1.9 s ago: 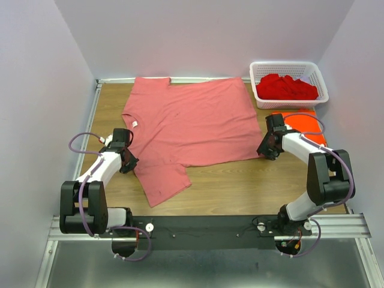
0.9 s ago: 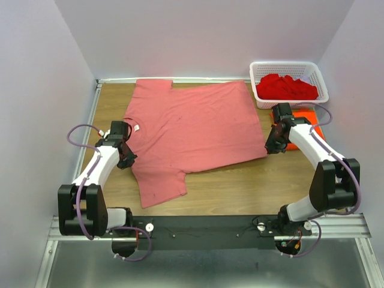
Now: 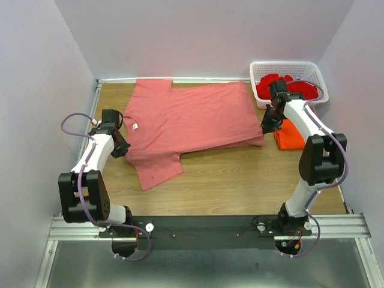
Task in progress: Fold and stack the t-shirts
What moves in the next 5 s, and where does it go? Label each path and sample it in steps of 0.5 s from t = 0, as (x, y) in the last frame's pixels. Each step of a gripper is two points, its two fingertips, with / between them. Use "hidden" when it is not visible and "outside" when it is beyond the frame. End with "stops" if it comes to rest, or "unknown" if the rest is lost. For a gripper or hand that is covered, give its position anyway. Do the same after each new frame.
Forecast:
pink t-shirt: (187, 125) (187, 122) (187, 121) (187, 121) (187, 120) (187, 120) (187, 120) (187, 120) (187, 120) (188, 118) (189, 117)
robot's left gripper: (123, 154)/(123, 154) (123, 147)/(123, 147) (123, 142)/(123, 142) (125, 141)/(125, 141) (125, 139)/(125, 139) (115, 138)/(125, 131) (134, 157)/(147, 151) (145, 163)/(155, 161) (150, 165)/(152, 164) (153, 146)/(153, 146) (151, 116)/(151, 116)
robot's right gripper: (265, 133)/(265, 133) (262, 128)/(262, 128) (260, 126)/(260, 126) (258, 126)/(258, 126) (257, 126)/(257, 126) (254, 121)/(262, 124) (252, 130)/(266, 135) (250, 138)/(264, 143) (249, 141)/(263, 146) (248, 141)/(262, 145) (247, 136)/(261, 141)

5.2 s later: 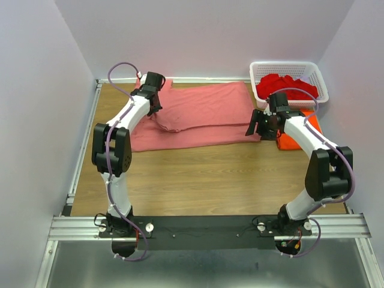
robot's left gripper: (151, 111)/(151, 111) (147, 110)/(147, 110) (144, 108)/(144, 108) (132, 111)/(142, 107) (130, 145)/(133, 143) (125, 147)/(128, 146) (119, 145)/(125, 140) (119, 142)/(126, 137) (134, 137)/(146, 128) (144, 126)/(154, 114) (140, 120)/(151, 108)
robot's right gripper: (247, 134)/(260, 138) (245, 130)/(258, 135) (246, 129)/(259, 133) (242, 128)/(254, 133) (243, 132)/(252, 138) (253, 136)/(261, 143) (251, 120)/(258, 124) (247, 124)/(250, 126) (245, 116)/(255, 122) (244, 120)/(256, 127) (245, 124)/(258, 130)

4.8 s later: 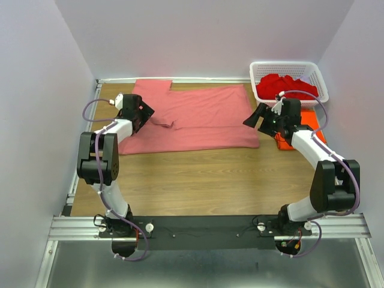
pink t-shirt: (187, 119) (187, 119) (187, 119) (187, 119) (187, 119) (187, 122) (189, 130) (189, 132) (191, 135) (189, 139) (188, 139)
robot's left gripper: (141, 124)/(151, 112) (141, 116)/(151, 105) (144, 104)/(155, 93) (133, 100)/(144, 90) (120, 144)/(129, 137) (116, 153)/(122, 145) (108, 160)/(118, 149) (133, 154)/(145, 147) (132, 163)/(144, 155) (120, 156)/(134, 146) (112, 119)/(125, 115)
robot's right gripper: (245, 122)/(257, 129) (245, 125)/(258, 131) (245, 126)/(258, 132) (242, 128)/(255, 134) (243, 134)/(249, 138) (249, 142)/(253, 146) (253, 144)/(262, 150) (234, 143)/(245, 145) (238, 154)/(251, 156) (240, 143)/(255, 144) (235, 130)/(250, 130)

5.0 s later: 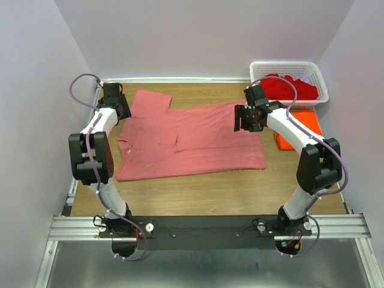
robot's left gripper: (112, 118)/(125, 115) (119, 111)/(130, 110) (122, 116)/(131, 116) (126, 116)/(129, 116) (127, 117)/(127, 117) (125, 119)/(125, 119) stops
robot's right gripper: (235, 130)/(250, 131) (235, 133)/(249, 133) (235, 133)/(249, 133) (235, 132)/(249, 132) (231, 111)/(243, 110) (230, 103)/(239, 101) (233, 100)/(242, 99) (232, 100)/(241, 99) (233, 99)/(239, 100) (233, 99)/(237, 99) (235, 99)/(235, 99)

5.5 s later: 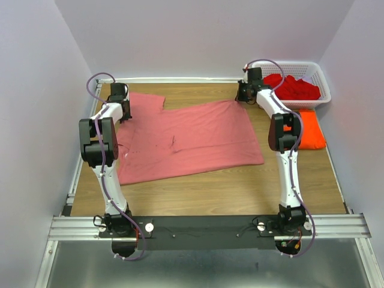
pink t-shirt: (185, 140) (184, 140) (184, 140) (185, 141) (186, 143) (187, 145) (187, 148) stops
robot's left gripper: (123, 119)/(123, 119) (122, 114)/(122, 114) (122, 115)/(122, 115) (121, 114)/(121, 114) (119, 114)/(119, 114) (119, 123)/(119, 123) (118, 128)/(118, 128) (119, 132)/(119, 132) (119, 136)/(119, 136) stops
robot's right gripper: (236, 100)/(236, 100) (238, 103)/(238, 103) (241, 99)/(241, 99) (242, 104)/(242, 104) (246, 106)/(246, 106) (251, 109)/(251, 109) (251, 114)/(251, 114) (251, 119)/(251, 119) stops

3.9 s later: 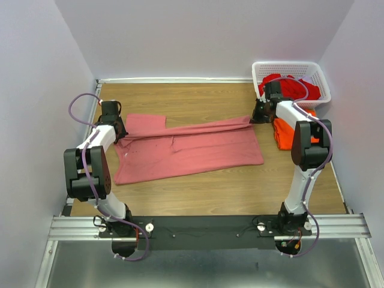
robot's left gripper: (119, 136)/(119, 136) (118, 135)/(118, 135) (117, 135)/(117, 135) (115, 144)/(121, 141) (107, 128)/(121, 122) (130, 116)/(141, 113) (136, 122)/(144, 120) (140, 121)/(140, 121) (138, 128)/(138, 128) (146, 148)/(146, 148) (153, 169)/(153, 169)
robot's right gripper: (251, 122)/(251, 122) (251, 122)/(251, 122) (252, 121)/(252, 121) (250, 125)/(252, 126) (248, 121)/(260, 126) (248, 128)/(260, 132) (247, 131)/(260, 135) (247, 131)/(259, 136) (246, 130)/(258, 134) stops

